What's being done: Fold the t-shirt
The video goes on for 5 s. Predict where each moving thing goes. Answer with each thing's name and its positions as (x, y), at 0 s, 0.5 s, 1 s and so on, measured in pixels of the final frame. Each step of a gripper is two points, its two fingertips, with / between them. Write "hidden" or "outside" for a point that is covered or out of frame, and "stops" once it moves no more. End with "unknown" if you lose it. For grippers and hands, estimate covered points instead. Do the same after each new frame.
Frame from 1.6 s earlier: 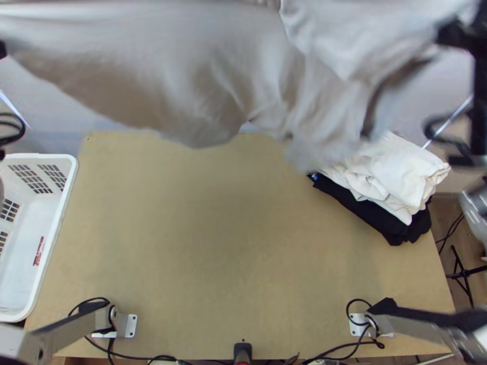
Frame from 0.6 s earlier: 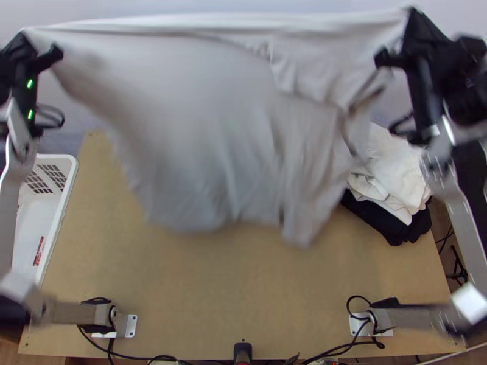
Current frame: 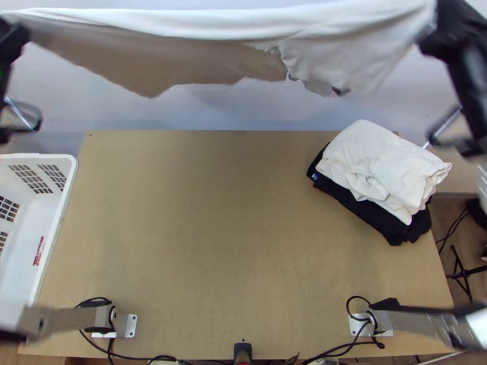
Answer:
grey t-shirt: (232, 46) (230, 150) (228, 255) (228, 248) (228, 241) (228, 234) (227, 229) (227, 230) (227, 234) (227, 238) (227, 242)
robot's left gripper: (7, 14)/(7, 14) outside (61, 160)/(61, 160) (130, 178)/(130, 178) (138, 164)/(138, 164) (132, 155)/(132, 155) (131, 150)/(131, 150) (133, 151)/(133, 151) (127, 167)/(127, 167) (119, 175)/(119, 175) (123, 190)/(123, 190)
robot's right gripper: outside outside (374, 143)/(374, 143) (318, 167)/(318, 167) (314, 154)/(314, 154) (308, 145)/(308, 145) (305, 141)/(305, 142) (306, 153)/(307, 153) (315, 162)/(315, 162) (319, 174)/(319, 174) (318, 185)/(319, 185)

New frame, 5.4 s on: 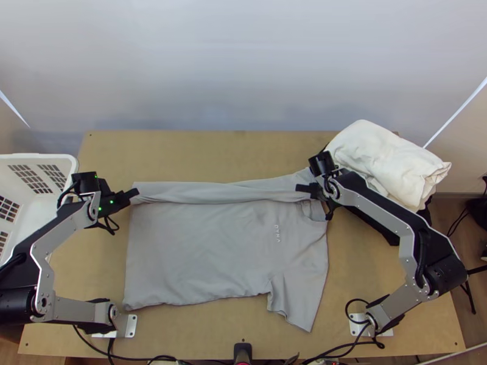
robot's left gripper: (129, 200)/(129, 200) (119, 208)/(133, 202) (111, 212)/(131, 204) (115, 226)/(132, 216) (118, 259)/(135, 254) (112, 283)/(134, 283) (112, 293)/(131, 303) (116, 292)/(130, 308) (120, 291)/(133, 309) (126, 296)/(138, 308) (128, 301)/(134, 309)
robot's right gripper: (320, 193)/(320, 193) (318, 201)/(330, 202) (324, 222)/(350, 228) (317, 255)/(346, 265) (319, 287)/(348, 299) (313, 290)/(340, 303) (310, 289)/(338, 301) stops

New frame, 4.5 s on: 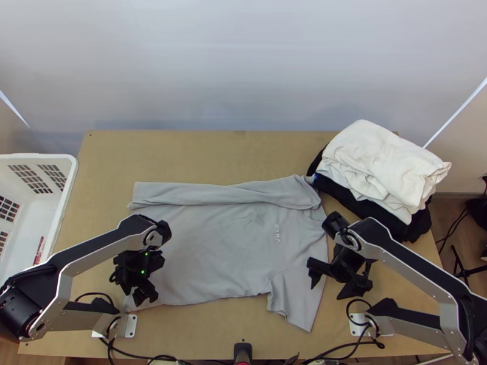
robot's left gripper: (126, 296)/(138, 308) (128, 301)/(134, 309) (133, 299)/(140, 309) (138, 303)/(138, 303) (138, 303)/(138, 303) (138, 302)/(138, 302) (138, 301)/(138, 301) (141, 291)/(141, 291) (138, 287)/(138, 287) (137, 287)/(137, 287) (140, 277)/(140, 277)
robot's right gripper: (310, 289)/(338, 300) (310, 287)/(338, 298) (311, 288)/(339, 299) (312, 286)/(339, 297) (314, 278)/(330, 284) (321, 277)/(329, 279) (324, 282)/(325, 282) (324, 281)/(325, 281) (331, 278)/(331, 278) (338, 274)/(338, 274) (337, 267)/(337, 267)

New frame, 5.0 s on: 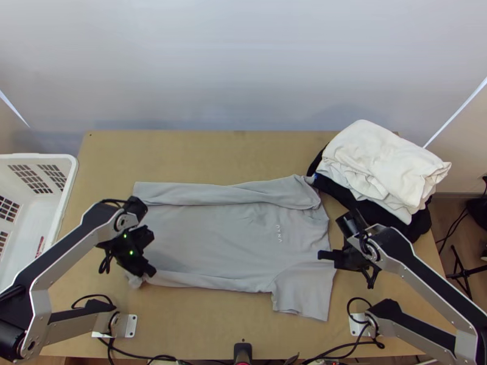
grey t-shirt: (233, 238) (233, 229) (232, 220) (231, 214) (229, 210) (226, 207) stops
robot's left gripper: (140, 277)/(140, 277) (140, 257)/(140, 257) (140, 238)/(140, 238) (141, 225)/(141, 225) (143, 198)/(143, 198) (138, 192)/(138, 192) (137, 195)/(137, 195) (139, 193)/(139, 193) (122, 172)/(143, 173) (113, 181)/(130, 173) (122, 199)/(136, 194)
robot's right gripper: (337, 267)/(337, 267) (333, 250)/(333, 250) (330, 220)/(331, 220) (331, 203)/(331, 203) (323, 192)/(324, 192) (318, 179)/(318, 179) (315, 174)/(316, 174) (310, 171)/(311, 171) (295, 159)/(321, 167) (291, 158)/(318, 172) (297, 163)/(327, 172)

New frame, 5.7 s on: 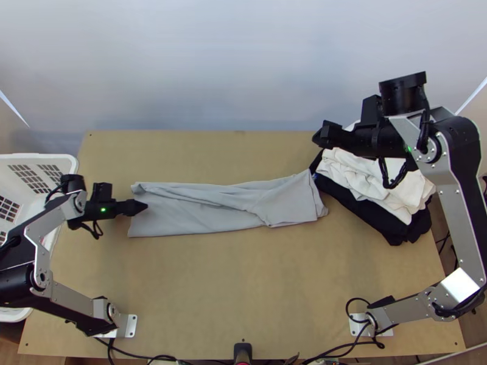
grey t-shirt: (225, 205) (223, 204) (193, 203) (186, 199) (207, 196) (221, 200) (230, 201) (231, 201) (231, 201) (231, 201) (221, 195)
robot's left gripper: (136, 212)/(151, 211) (152, 210)/(154, 209) (100, 203)/(101, 203) (112, 174)/(113, 174) (175, 175)/(175, 175) (229, 188)/(229, 188) (264, 184)/(282, 188) (231, 150)/(252, 154) (180, 145)/(201, 146) (162, 148)/(184, 147) (146, 151)/(168, 149)
robot's right gripper: (309, 138)/(339, 146) (314, 137)/(344, 145) (316, 142)/(346, 149) (317, 146)/(347, 154) (323, 143)/(352, 151) (321, 150)/(351, 158) (317, 162)/(346, 169) (281, 180)/(302, 188) (260, 195)/(279, 200) (248, 202)/(268, 204) (237, 190)/(240, 190)

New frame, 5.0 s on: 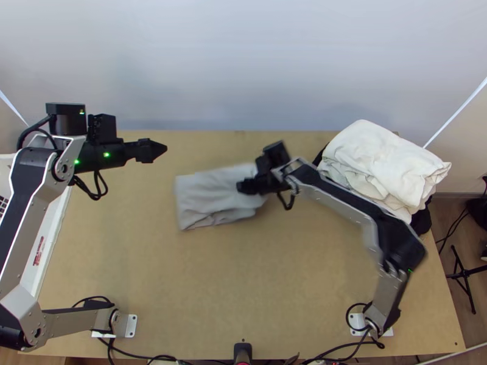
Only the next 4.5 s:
grey t-shirt: (221, 195) (294, 123) (358, 96) (378, 100) (382, 112) (390, 130) (398, 147) (399, 151) (397, 152) (395, 154)
robot's left gripper: (146, 151)/(168, 149) (145, 155)/(167, 153) (150, 156)/(171, 156) (153, 152)/(174, 152) (151, 154)/(173, 153) (151, 155)/(172, 155) (156, 157)/(177, 157) (155, 154)/(176, 154) (141, 151)/(162, 149) (136, 158)/(157, 154)
robot's right gripper: (237, 190)/(240, 190) (291, 114)/(294, 114) (374, 77)/(377, 78) (384, 86)/(386, 87) (377, 110)/(379, 111) (403, 137)/(406, 138) (442, 156)/(471, 166) (465, 123)/outside (403, 128)/(437, 131) (383, 152)/(413, 156)

